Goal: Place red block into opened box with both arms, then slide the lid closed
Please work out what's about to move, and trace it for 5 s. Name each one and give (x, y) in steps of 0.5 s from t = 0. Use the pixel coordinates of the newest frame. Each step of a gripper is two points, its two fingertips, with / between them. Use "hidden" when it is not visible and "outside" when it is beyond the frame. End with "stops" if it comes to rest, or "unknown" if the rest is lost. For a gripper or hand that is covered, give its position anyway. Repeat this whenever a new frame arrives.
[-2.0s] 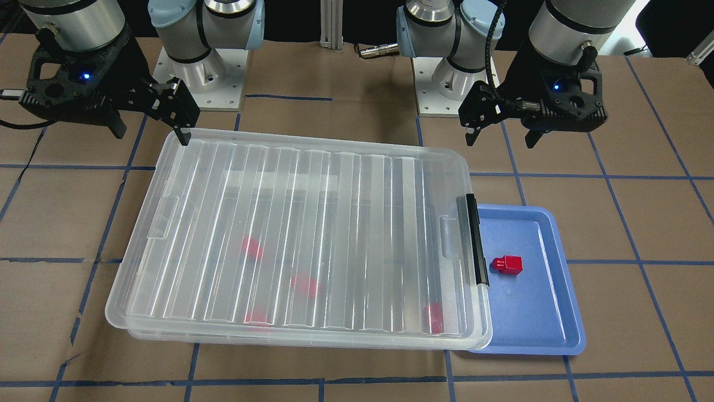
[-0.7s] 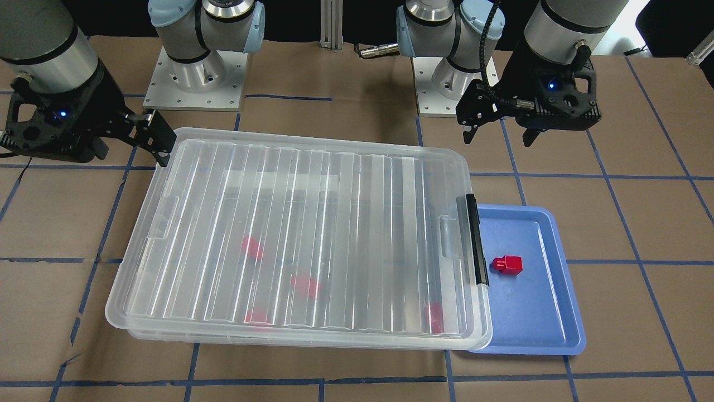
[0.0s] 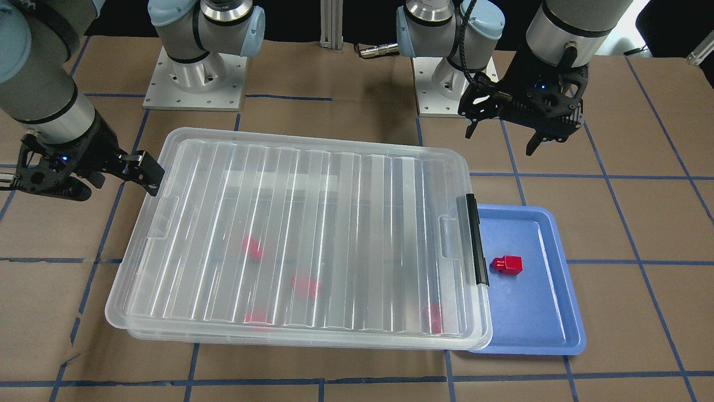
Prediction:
clear ribbed plastic lid: (307, 233) (305, 233) (303, 233) (301, 232) (281, 232) (259, 232) (238, 232) (216, 231) (197, 230) (184, 229) (171, 228)
robot's left gripper: (524, 151)/(470, 135) (518, 166)/(470, 137) (505, 179)/(465, 148) (506, 187)/(470, 154) (522, 195)/(490, 159) (523, 215)/(496, 176) (545, 239)/(520, 200) (536, 261)/(518, 221) (526, 275)/(513, 235) (519, 282)/(509, 243) (512, 286)/(508, 248)
robot's right gripper: (154, 190)/(104, 183) (158, 191)/(111, 183) (162, 193)/(116, 185) (152, 194)/(105, 190) (135, 195)/(87, 193) (115, 194)/(67, 192) (97, 191)/(48, 190) (73, 189)/(24, 187) (53, 185)/(2, 183) (37, 181)/outside (29, 178)/outside

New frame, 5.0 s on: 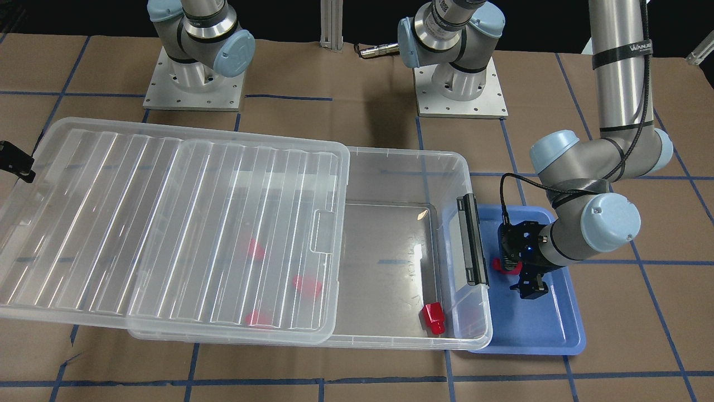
red block: (508, 265) (510, 265) (512, 265) (514, 247) (515, 219) (473, 226) (428, 234) (406, 245) (398, 258) stops
robot's left gripper: (512, 287)/(508, 248) (513, 280)/(512, 257) (516, 276)/(514, 262) (530, 258)/(527, 243) (525, 230)/(522, 214) (465, 225)/(461, 209) (428, 236)/(425, 220) (413, 257)/(411, 242) (406, 267)/(404, 253) (410, 273)/(406, 249) (428, 247)/(420, 204)
robot's right gripper: (28, 178)/outside (14, 176)/outside (27, 173)/outside (110, 159)/(48, 151) (179, 134)/(118, 130) (188, 126)/(129, 123) (188, 127)/(129, 124) (185, 128)/(126, 125) stops

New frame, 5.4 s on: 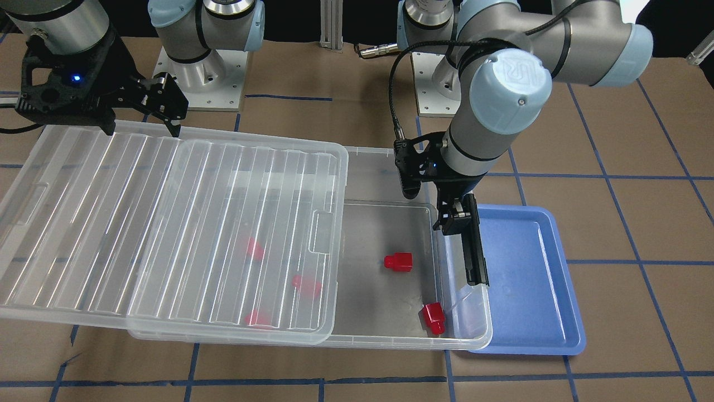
clear ribbed plastic lid: (167, 228) (167, 228) (167, 228) (167, 228) (167, 228) (167, 228) (167, 228) (182, 229) (197, 231) (212, 231) (228, 232)
robot's left gripper: (446, 205)/(433, 160) (475, 182)/(446, 139) (502, 175)/(450, 148) (503, 152)/(448, 146) (503, 134)/(449, 134) (509, 132)/(456, 133) (509, 130)/(455, 131) (509, 130)/(455, 130) (510, 131)/(456, 132) stops
robot's right gripper: (151, 136)/(90, 134) (63, 146)/(3, 140) outside outside outside (4, 176)/outside (18, 179)/outside (31, 182)/outside (42, 185)/outside (57, 185)/(9, 181) (70, 186)/(23, 183)

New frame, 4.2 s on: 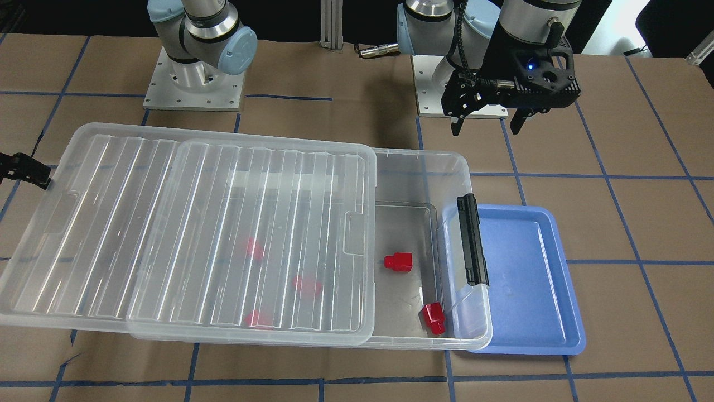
clear ribbed plastic lid: (203, 231) (218, 232) (234, 232) (248, 232) (258, 232) (271, 232) (285, 232) (299, 232) (305, 233) (311, 234) (311, 234)
robot's right gripper: (48, 186)/(1, 181) (62, 184)/(15, 181) (78, 185)/(32, 184) (95, 184)/(49, 184) (104, 184)/(58, 184) (119, 183)/(75, 183) (136, 181)/(92, 181) (143, 180)/(100, 180) (151, 180)/(108, 181) (144, 180)/(98, 181) (126, 172)/(73, 172)

